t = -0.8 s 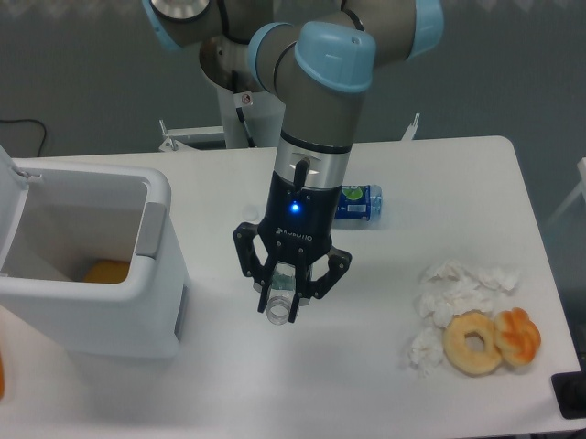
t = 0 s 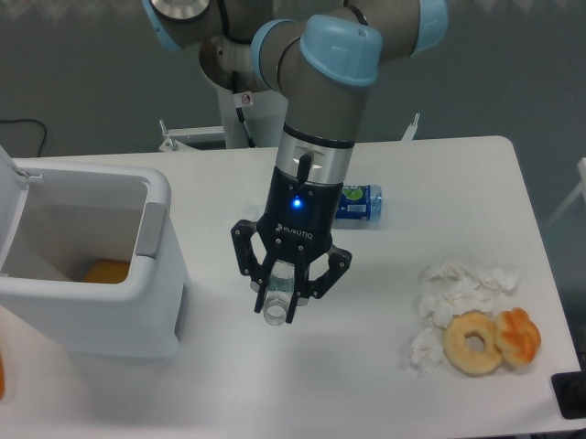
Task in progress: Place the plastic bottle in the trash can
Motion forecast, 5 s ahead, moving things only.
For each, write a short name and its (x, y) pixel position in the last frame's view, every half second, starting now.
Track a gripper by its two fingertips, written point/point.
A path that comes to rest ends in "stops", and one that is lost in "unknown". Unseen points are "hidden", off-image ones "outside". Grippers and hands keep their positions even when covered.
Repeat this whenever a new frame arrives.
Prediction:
clear plastic bottle with green label: (283, 273) (268, 266) (239, 250) (191, 224) (144, 198) (103, 186) (75, 201) (60, 214) (69, 230) (78, 246) (84, 259)
gripper: (283, 315)/(267, 309) (289, 312)/(266, 305) (268, 283)/(242, 275) (213, 213)/(185, 201) (139, 184)/(112, 171) (79, 199)/(54, 184) (48, 222)/(25, 205) (32, 239)/(6, 219) (48, 247)/(2, 208) (141, 256)/(75, 213) (284, 276)/(222, 251)

